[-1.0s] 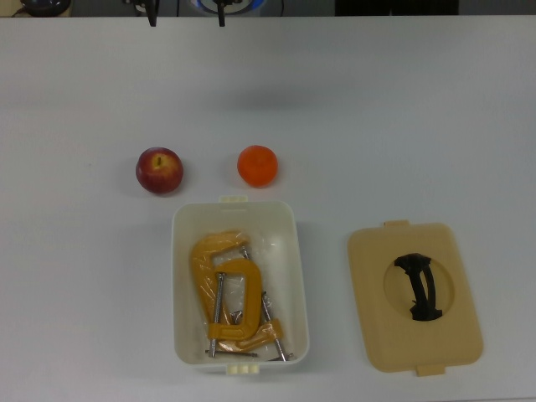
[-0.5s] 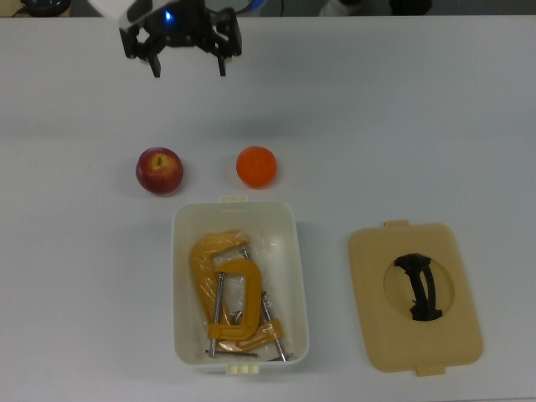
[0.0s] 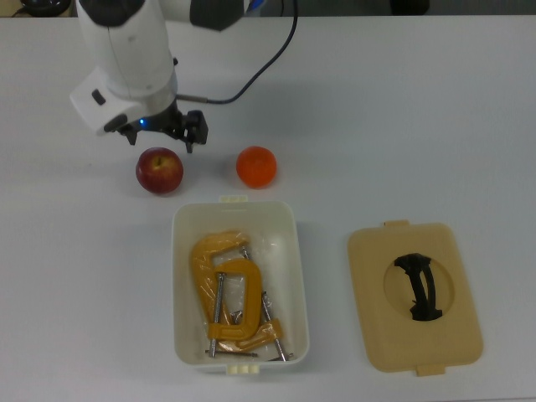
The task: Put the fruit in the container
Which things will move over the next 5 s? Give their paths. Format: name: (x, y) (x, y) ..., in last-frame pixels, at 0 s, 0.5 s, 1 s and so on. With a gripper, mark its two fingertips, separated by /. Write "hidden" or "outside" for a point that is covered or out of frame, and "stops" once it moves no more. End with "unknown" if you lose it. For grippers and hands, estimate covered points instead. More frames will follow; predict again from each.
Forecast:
red apple: (159, 170) (159, 170) (155, 171) (154, 172) (202, 217) (242, 263) (249, 274) stops
orange fruit: (256, 167) (256, 167) (256, 167) (256, 167) (256, 167) (256, 167) (256, 167) (256, 167) (256, 168) (253, 178) (236, 205)
gripper: (136, 142)/(188, 149) (130, 153)/(179, 162) (135, 162)/(178, 172) (113, 149)/(164, 161) (180, 207)/(237, 215) (192, 196)/(252, 208) (238, 163)/(289, 160) (234, 157)/(280, 151) (239, 167)/(278, 162) (234, 171)/(275, 167) (208, 188)/(260, 193)

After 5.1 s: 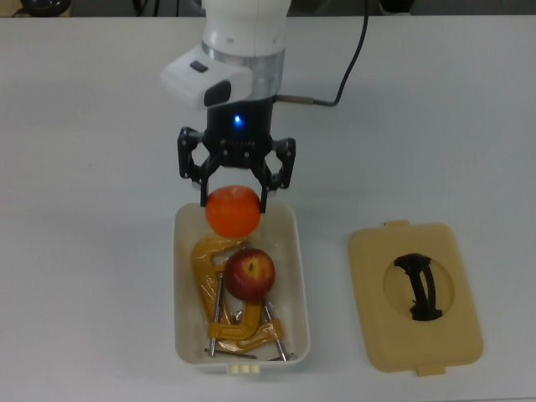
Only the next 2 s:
red apple: (249, 274) (254, 286) stops
orange fruit: (233, 211) (209, 244) (204, 251) stops
gripper: (207, 201)/(259, 207) (200, 205)/(262, 214) (196, 112)/(256, 127) (192, 49)/(252, 64) (196, 36)/(256, 39)

